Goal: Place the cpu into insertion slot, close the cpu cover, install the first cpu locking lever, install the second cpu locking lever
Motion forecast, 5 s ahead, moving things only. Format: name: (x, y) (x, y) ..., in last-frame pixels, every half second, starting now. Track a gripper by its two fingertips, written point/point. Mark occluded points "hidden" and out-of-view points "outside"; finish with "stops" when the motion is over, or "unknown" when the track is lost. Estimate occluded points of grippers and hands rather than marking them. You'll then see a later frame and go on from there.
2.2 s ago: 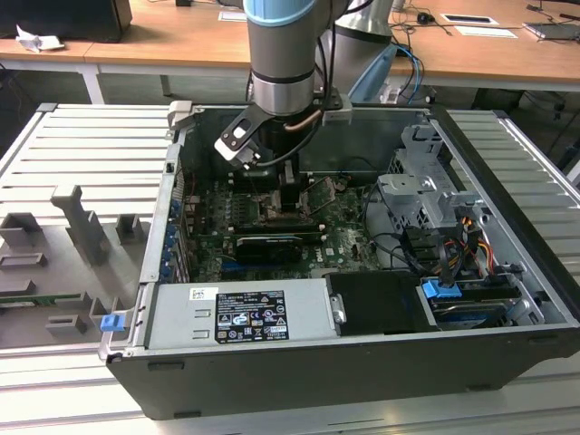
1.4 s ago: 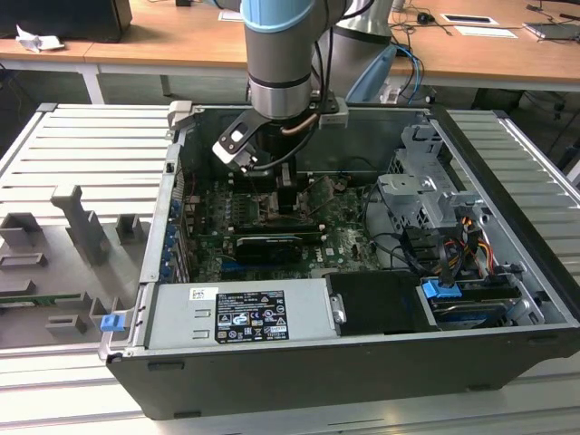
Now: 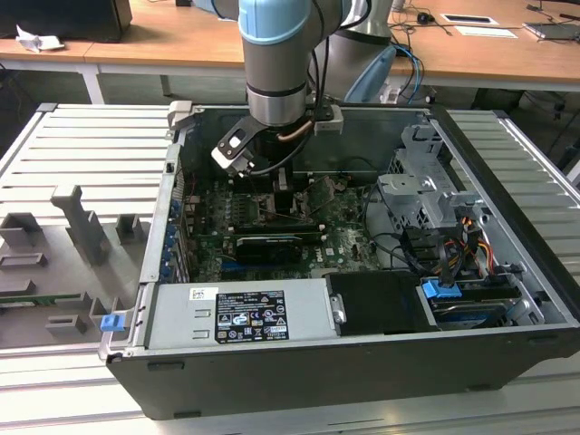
gripper: (283, 218)/(281, 200) (283, 219)/(281, 200) (283, 219)/(281, 201) (283, 220)/(281, 202) (283, 220)/(281, 202) (283, 221)/(281, 202) (283, 221)/(281, 200) (283, 218)/(281, 197) (283, 213)/(282, 201) (282, 207)/(282, 205) (282, 204)/(282, 204)

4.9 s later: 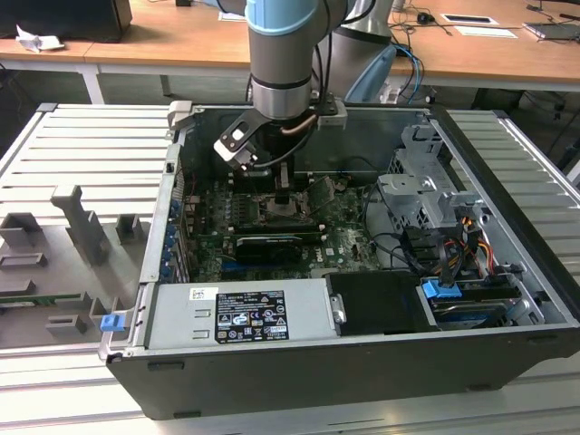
gripper: (282, 205)/(282, 205) (282, 200)/(282, 199) (283, 199)/(283, 199) (283, 198)/(283, 198) (283, 196)/(283, 196) (283, 196)/(283, 195) stops

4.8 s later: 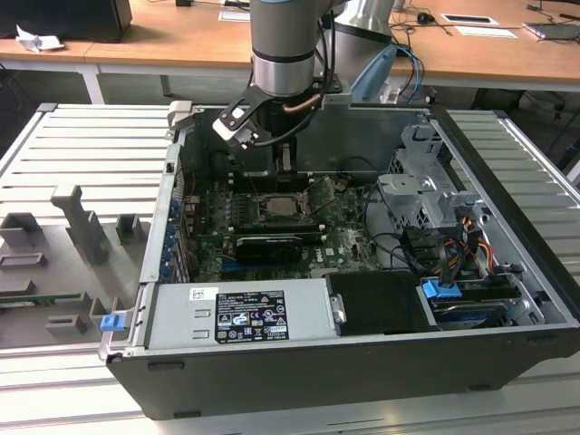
gripper: (283, 192)/(283, 191) (284, 191)/(284, 190) (284, 189)/(284, 189) (284, 188)/(284, 188) (284, 186)/(284, 186) (284, 185)/(284, 184) (284, 183)/(284, 183) (285, 182)/(285, 181) (290, 182)/(290, 181) (292, 181)/(292, 181) (295, 181)/(295, 181)

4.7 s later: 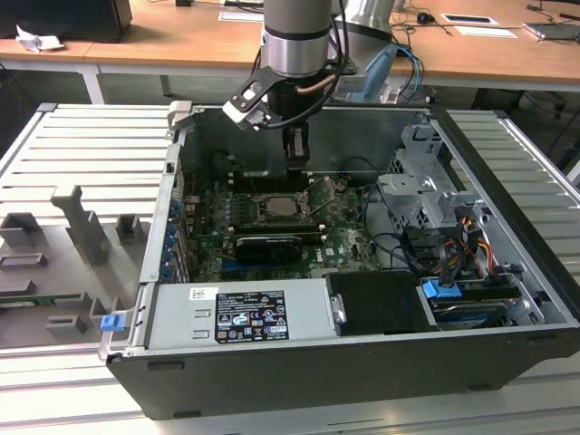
gripper: (293, 181)/(293, 181) (295, 181)/(295, 181) (297, 181)/(297, 181) (298, 181)/(298, 181) (299, 181)/(299, 181) (299, 181)/(299, 181) (300, 181)/(300, 181) (302, 181)/(302, 181) (304, 181)/(304, 181) stops

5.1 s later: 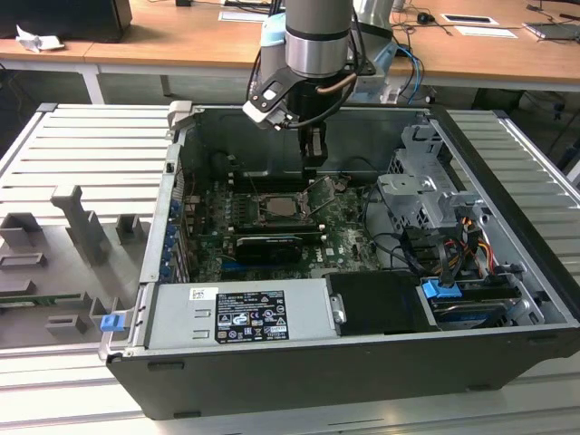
gripper: (309, 181)/(309, 181) (312, 181)/(312, 180) (315, 181)/(315, 180) (319, 181)/(319, 180) (324, 181)/(323, 180) (328, 180)/(328, 180) (333, 180)/(333, 180) (338, 180)/(338, 180) (341, 184)/(340, 184) (344, 187)/(343, 187) (343, 191)/(343, 191)

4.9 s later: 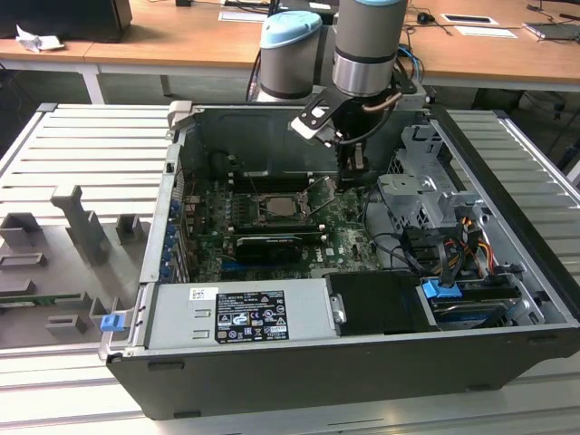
metal cpu cover: (318, 196) (316, 195) (314, 193) (311, 193) (308, 192) (305, 192) (295, 199) (283, 208) stops
gripper: (343, 190)/(343, 190) (337, 191)/(337, 191) (332, 192)/(332, 191) (325, 192)/(325, 191) (321, 192)/(320, 192) (315, 192)/(315, 192) (312, 192)/(312, 192) (307, 192)/(307, 192) (302, 192)/(302, 192) (297, 192)/(297, 192) (294, 192)/(294, 192)

